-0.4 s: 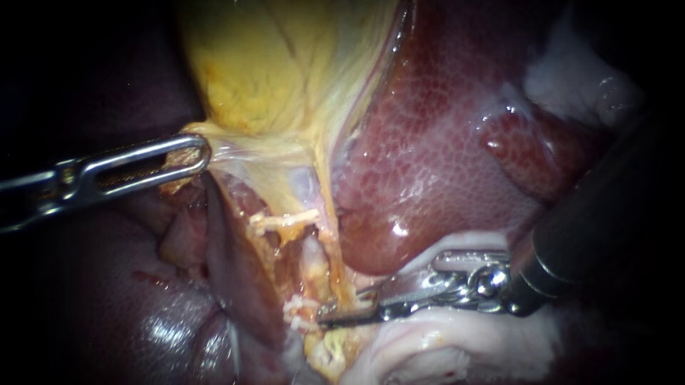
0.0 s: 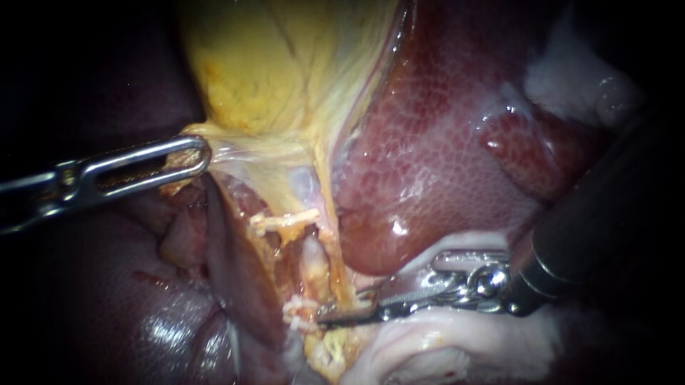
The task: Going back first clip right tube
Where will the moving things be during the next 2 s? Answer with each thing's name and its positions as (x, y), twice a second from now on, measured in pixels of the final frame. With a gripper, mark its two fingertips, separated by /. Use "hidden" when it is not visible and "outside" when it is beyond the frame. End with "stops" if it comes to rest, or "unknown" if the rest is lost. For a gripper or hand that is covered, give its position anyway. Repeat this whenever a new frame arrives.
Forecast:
white surgical clip: (338, 311) (343, 299) (347, 292) (351, 291) (353, 292)
yellow gallbladder: (288, 81) (289, 83) (290, 84) (295, 85) (302, 86)
left gripper: (209, 151)/(207, 157) (210, 154)/(208, 161) (212, 157)/(210, 164) (221, 161)/(219, 168) (232, 165)/(230, 171)
right gripper: (318, 322)/(333, 298) (331, 311)/(343, 271) (365, 284)/(370, 231) (407, 255)/(406, 192) (412, 253)/(412, 187)

